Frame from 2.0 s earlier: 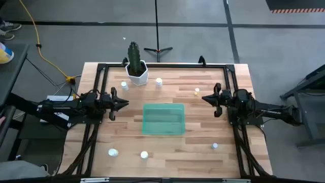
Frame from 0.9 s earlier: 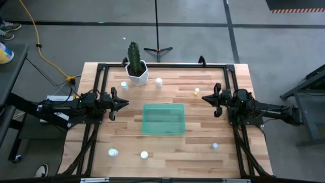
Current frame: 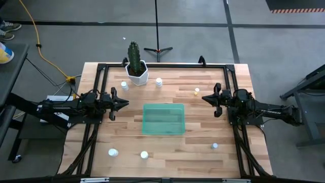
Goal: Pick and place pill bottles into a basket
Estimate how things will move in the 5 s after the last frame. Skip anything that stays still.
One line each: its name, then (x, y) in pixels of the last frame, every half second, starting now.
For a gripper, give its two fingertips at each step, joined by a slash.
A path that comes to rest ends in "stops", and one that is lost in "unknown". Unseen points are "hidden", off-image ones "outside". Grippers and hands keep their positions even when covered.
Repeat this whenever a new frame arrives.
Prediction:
robot's left gripper: (129, 101)/(129, 104) (129, 101)/(129, 104) (129, 101)/(129, 104) (129, 100)/(129, 102) (128, 99)/(128, 100) (127, 94)/(126, 97) stops
robot's right gripper: (202, 98)/(202, 98) (202, 98)/(202, 98) (202, 98)/(202, 98) (202, 98)/(202, 98) (203, 92)/(203, 92) (206, 87)/(206, 85) (201, 86)/(203, 82) (195, 85)/(199, 80) (193, 83)/(198, 81) (194, 86)/(200, 85) (193, 89)/(199, 88)

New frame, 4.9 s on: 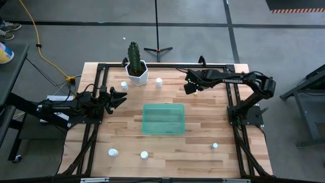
robot's right gripper: (193, 89)/(199, 87) (193, 91)/(199, 89) (193, 92)/(199, 90) (194, 92)/(199, 90) (195, 91)/(198, 90) (194, 93)/(197, 92) (191, 94)/(194, 93) (183, 89)/(186, 88) (177, 97)/(179, 96) (175, 101)/(177, 100) (175, 107)/(177, 105)

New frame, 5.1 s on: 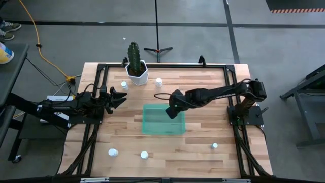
robot's right gripper: (173, 108)/(175, 106) (171, 108)/(174, 106) (171, 110)/(173, 107) (175, 112)/(177, 110) (175, 114)/(177, 112) (174, 115)/(177, 112) (173, 109)/(176, 106) (166, 105)/(168, 101) (182, 112)/(184, 107) (205, 136)/(205, 131) (216, 144)/(216, 138)

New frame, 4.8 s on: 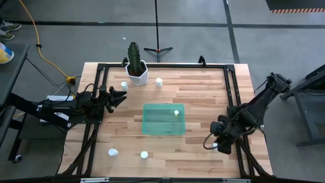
robot's right gripper: (215, 142)/(215, 137) (215, 149)/(215, 140) (213, 149)/(215, 140) (215, 150)/(216, 141) (213, 150)/(215, 141) (213, 149)/(214, 142) (213, 149)/(214, 143) (214, 149)/(215, 145) (210, 148)/(211, 144) (205, 145)/(206, 142) (196, 137)/(197, 134)

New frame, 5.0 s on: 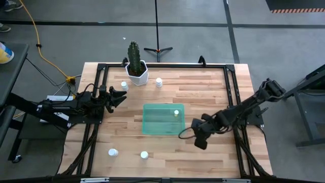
robot's right gripper: (196, 137)/(197, 134) (184, 120)/(184, 117) (175, 118)/(176, 115) (178, 122)/(178, 119) (178, 122)/(179, 119) (179, 124)/(179, 121) (175, 124)/(175, 119) (165, 106)/(165, 102) (187, 91)/(188, 88) (195, 98)/(195, 96) (197, 103)/(197, 100)

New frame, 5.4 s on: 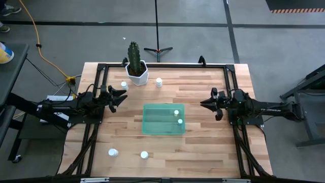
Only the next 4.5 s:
robot's left gripper: (126, 91)/(127, 96) (125, 88)/(126, 94) (127, 86)/(128, 94) (124, 108)/(124, 115) (119, 137)/(116, 145) (114, 150)/(110, 160) (115, 145)/(111, 159) (115, 146)/(111, 158) (117, 147)/(113, 158) (115, 149)/(111, 159)
robot's right gripper: (201, 104)/(200, 103) (204, 98)/(204, 98) (204, 94)/(205, 94) (205, 91)/(205, 91) stops

